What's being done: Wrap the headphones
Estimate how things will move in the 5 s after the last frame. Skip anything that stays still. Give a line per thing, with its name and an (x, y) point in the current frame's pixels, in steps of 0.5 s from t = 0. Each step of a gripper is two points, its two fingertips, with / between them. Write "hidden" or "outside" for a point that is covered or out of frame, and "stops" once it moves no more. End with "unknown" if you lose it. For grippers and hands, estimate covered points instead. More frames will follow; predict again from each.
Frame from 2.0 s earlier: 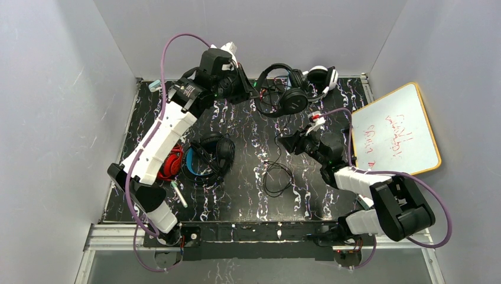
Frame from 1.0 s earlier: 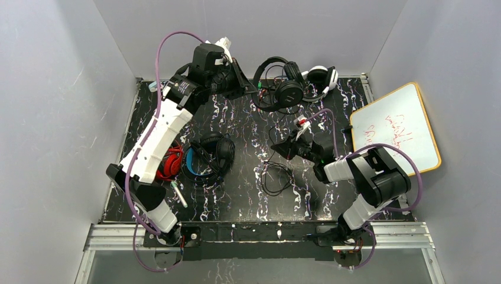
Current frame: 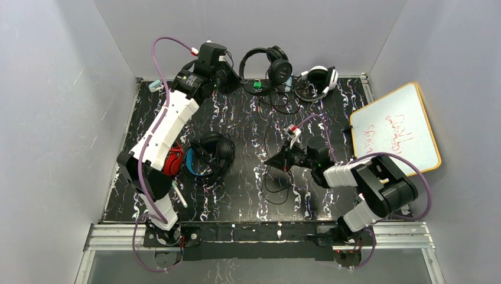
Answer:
black wired headphones: (266, 71) (250, 80) (234, 89) (233, 118) (248, 130) (253, 137) (249, 137) (243, 135) (249, 136) (259, 137) (267, 125)
robot's left gripper: (243, 81)/(243, 81) (212, 76)/(212, 76) (208, 89)/(208, 89) (210, 112)/(210, 112) (229, 119)/(229, 119) (231, 127)/(231, 127) (232, 131)/(232, 131) (218, 123)/(218, 123) (226, 125)/(226, 125) (238, 123)/(238, 123) (259, 114)/(259, 114)
robot's right gripper: (266, 162)/(266, 162) (259, 169)/(259, 169) (259, 144)/(259, 144) (266, 104)/(266, 104) (284, 95)/(284, 95) (298, 94)/(298, 94) (297, 113)/(297, 113) (295, 107)/(295, 107) (295, 109)/(295, 109) (292, 116)/(292, 116) (289, 124)/(289, 124)

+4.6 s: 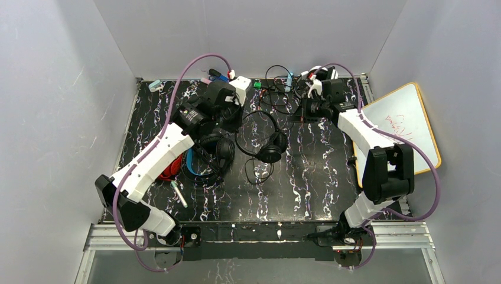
black wired headphones: (262, 137) (269, 121) (276, 104) (280, 93) (280, 92) (280, 91) (280, 90) (279, 88) (274, 82) (263, 79) (249, 91)
robot's left gripper: (242, 123)/(242, 123) (261, 111)/(261, 111) (259, 97)/(259, 97) (255, 90)/(255, 90) (254, 89)/(254, 89) (255, 88)/(255, 88) (254, 88)/(254, 88) (254, 87)/(254, 87) (249, 83)/(249, 83) (246, 82)/(246, 82) (222, 93)/(222, 93)
robot's right gripper: (291, 120)/(291, 120) (290, 120)/(290, 120) (286, 118)/(292, 113) (279, 136)/(285, 129) (287, 141)/(298, 139) (297, 150)/(308, 149) (288, 161)/(295, 159) (283, 157)/(285, 157) (277, 164)/(277, 164) (269, 178)/(269, 178) (253, 166)/(253, 166)

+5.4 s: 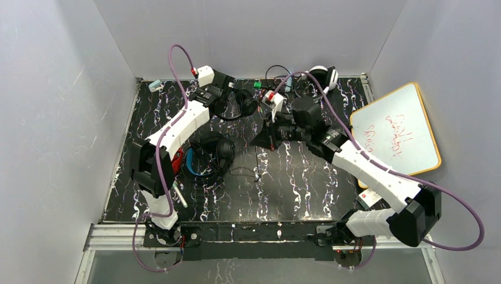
black wired headphones: (237, 104) (237, 124) (245, 129) (255, 123) (268, 108) (274, 100) (270, 89) (262, 75) (258, 74) (257, 81) (257, 90)
robot's left gripper: (212, 105)/(212, 105) (213, 115)/(213, 115) (224, 116)/(224, 116) (236, 112)/(236, 112) (246, 100)/(246, 100) (250, 93)/(250, 93) (243, 87)/(243, 87) (237, 76)/(237, 76) (232, 79)/(233, 79) (233, 82)/(233, 82) (233, 94)/(233, 94)
robot's right gripper: (251, 143)/(251, 143) (264, 121)/(264, 121) (275, 119)/(275, 119) (281, 127)/(281, 127) (279, 128)/(282, 127) (276, 126)/(284, 122) (282, 137)/(283, 137) (279, 158)/(280, 157) (270, 173)/(270, 173) (255, 187)/(255, 187) (238, 161)/(238, 160)

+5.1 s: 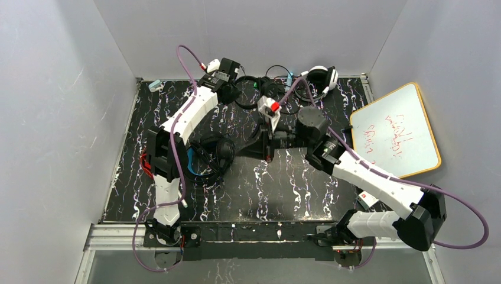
black wired headphones: (258, 92) (255, 104) (272, 117) (281, 132) (284, 144) (284, 146) (280, 131) (277, 109) (274, 102) (272, 96) (270, 91)
robot's left gripper: (233, 97)/(233, 97) (236, 109)/(236, 109) (250, 118)/(250, 118) (261, 132)/(261, 132) (263, 138)/(263, 138) (263, 142)/(263, 142) (254, 117)/(254, 117) (255, 104)/(255, 104) (251, 101)/(251, 101) (249, 93)/(249, 93) (247, 85)/(248, 85)
robot's right gripper: (235, 153)/(235, 152) (227, 116)/(227, 115) (239, 90)/(240, 89) (255, 65)/(256, 64) (302, 52)/(303, 52) (328, 77)/(328, 78) (317, 116)/(317, 116) (282, 133)/(283, 134) (273, 131)/(275, 132) (287, 112)/(299, 122) (291, 120)/(305, 131)

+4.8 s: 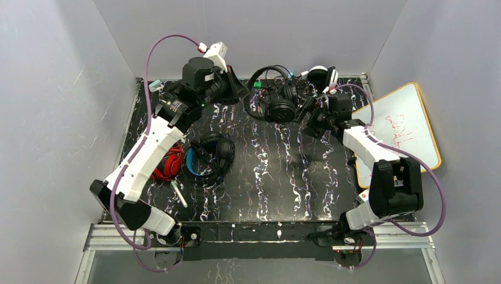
black wired headphones: (271, 95) (269, 84) (270, 85) (271, 84) (271, 82) (272, 80) (263, 94) (259, 102) (263, 114) (264, 121) (263, 117)
robot's left gripper: (248, 90)/(248, 90) (245, 80)/(245, 80) (246, 82)/(246, 82) (246, 81)/(246, 81) (247, 81)/(247, 81) (246, 79)/(246, 79) (241, 98)/(241, 98) (238, 105)/(238, 105) (240, 116)/(240, 116) (241, 123)/(241, 123) (241, 118)/(241, 118)
robot's right gripper: (289, 119)/(303, 130) (294, 127)/(309, 132) (291, 137)/(302, 130) (286, 128)/(296, 117) (284, 111)/(284, 111) (267, 136)/(267, 136) (255, 130)/(255, 130) (249, 124)/(249, 124) (246, 111)/(251, 114) (247, 115)/(254, 117) (265, 106)/(274, 102)

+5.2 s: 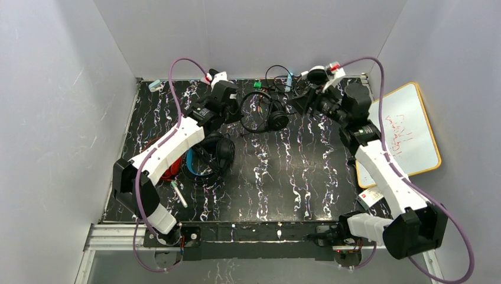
black wired headphones: (264, 112) (266, 93) (269, 81) (269, 76) (269, 75) (268, 74) (265, 84) (262, 107) (262, 124) (265, 136) (268, 144)
robot's left gripper: (240, 112)/(240, 112) (241, 94)/(241, 94) (242, 81)/(242, 81) (242, 77)/(242, 77) (242, 77)/(242, 77) (242, 73)/(242, 73) (240, 88)/(240, 88) (239, 113)/(239, 113) (240, 125)/(240, 125) (245, 127)/(245, 127) (253, 141)/(253, 141)
robot's right gripper: (288, 100)/(297, 97) (290, 123)/(298, 119) (278, 123)/(288, 114) (277, 107)/(282, 102) (279, 102)/(279, 102) (267, 132)/(267, 132) (253, 132)/(253, 132) (248, 117)/(248, 117) (255, 112)/(255, 112) (256, 129)/(256, 129) (263, 149)/(263, 149)

